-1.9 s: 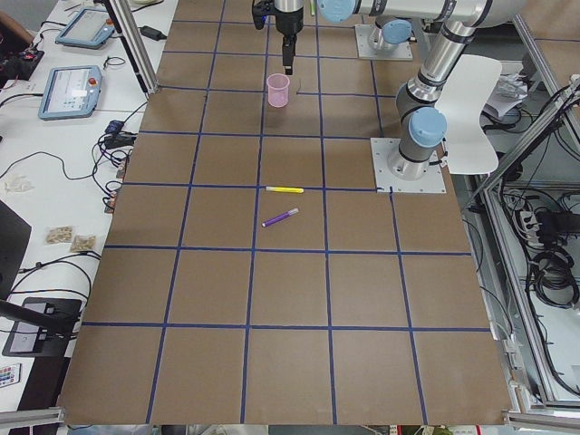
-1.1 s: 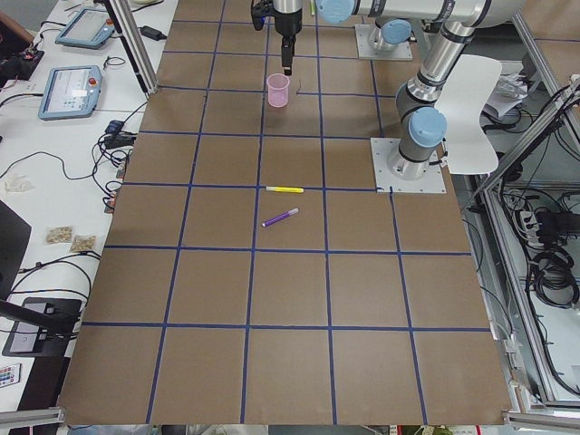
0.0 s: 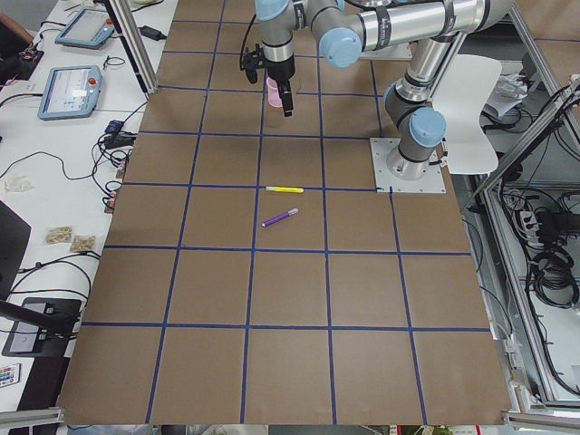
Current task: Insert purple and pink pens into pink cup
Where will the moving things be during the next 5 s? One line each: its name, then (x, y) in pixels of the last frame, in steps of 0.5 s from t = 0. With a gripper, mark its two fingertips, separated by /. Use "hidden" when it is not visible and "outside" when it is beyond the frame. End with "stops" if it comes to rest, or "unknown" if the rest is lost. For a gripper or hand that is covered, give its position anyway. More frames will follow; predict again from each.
purple pen: (280, 217) (280, 217) (280, 217) (280, 217) (280, 217) (280, 217) (280, 217) (277, 213) (263, 194) (250, 174) (245, 148)
pink pen: hidden hidden (280, 1) (280, 1) (280, 1) hidden hidden (264, 21) (264, 42) (264, 61) (267, 70)
robot's left gripper: (289, 115)/(284, 95) (276, 166)/(268, 144) (274, 206)/(264, 185) (269, 224)/(259, 204) (270, 228)/(263, 213) (271, 230)/(265, 216) (271, 229)/(267, 220) (266, 225)/(264, 221) (249, 206)/(247, 202) (236, 180)/(235, 176) (228, 147)/(227, 143)
robot's right gripper: outside outside (274, 1)/outside (276, 3)/outside (275, 3)/(274, 0) outside (255, 2)/(254, 0) (255, 23)/(255, 22) (265, 49)/(264, 47) (255, 55)/(254, 53) (256, 63)/(255, 61)

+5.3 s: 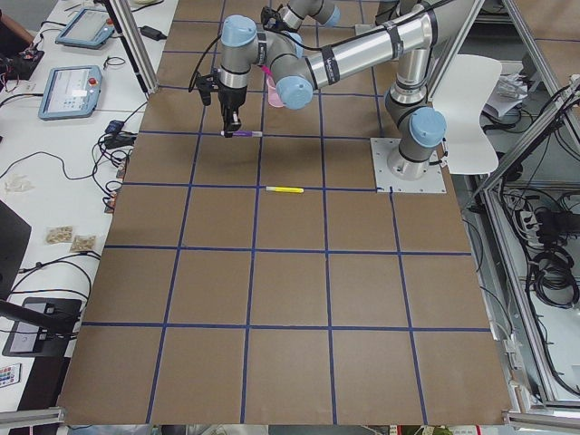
purple pen: (242, 133) (241, 109) (245, 81) (252, 70) (261, 74) (270, 78) (275, 80) (275, 83) stops
pink pen: (269, 74) (275, 85) stops
robot's left gripper: (229, 138)/(227, 134) (228, 114)/(227, 110) (233, 82)/(232, 79) (247, 70)/(245, 67) (260, 73)/(257, 71) (263, 81)/(260, 78) (267, 82)/(265, 79) (274, 83)/(264, 75) (270, 80)/(257, 68) (258, 79)/(252, 66) (256, 86)/(256, 68)
robot's right gripper: (259, 67)/(259, 65) (260, 68)/(260, 62) (246, 45)/(247, 37) (249, 14)/(248, 4) outside outside stops

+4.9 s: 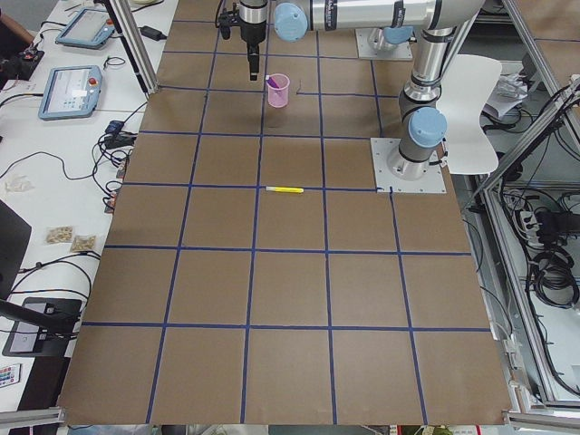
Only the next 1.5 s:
robot's left gripper: (254, 81)/(253, 64) (268, 93)/(269, 74) (281, 89)/(282, 70) (287, 87)/(287, 68)

